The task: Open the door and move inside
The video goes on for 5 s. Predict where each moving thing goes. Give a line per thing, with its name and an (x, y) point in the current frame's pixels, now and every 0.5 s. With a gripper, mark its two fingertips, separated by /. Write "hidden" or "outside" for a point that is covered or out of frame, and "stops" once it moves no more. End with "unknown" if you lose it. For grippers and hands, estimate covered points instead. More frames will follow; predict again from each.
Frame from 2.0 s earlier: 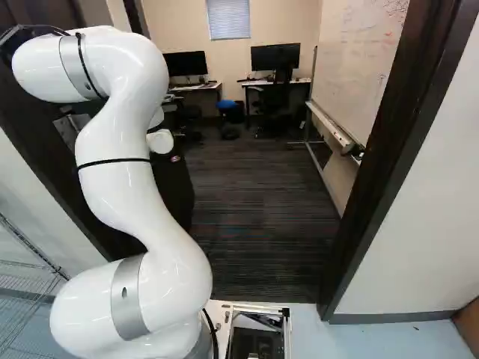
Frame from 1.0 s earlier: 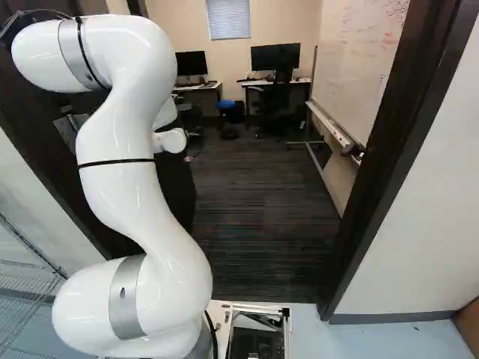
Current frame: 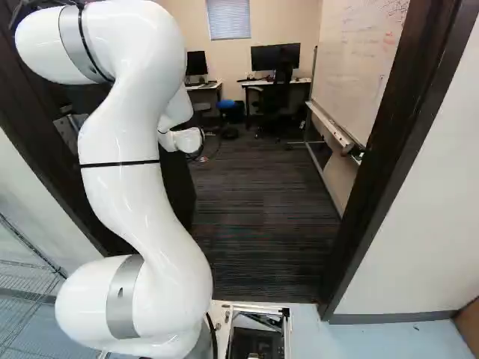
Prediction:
black robot gripper: (217, 126)/(221, 130) (228, 127)/(231, 131) (236, 129)/(240, 133) (244, 130)/(247, 134) (250, 132)/(254, 136) (252, 133)/(256, 137) (249, 136)/(253, 140) (246, 144)/(250, 148) (243, 153)/(247, 157) (239, 161)/(245, 166) (239, 165)/(244, 170)

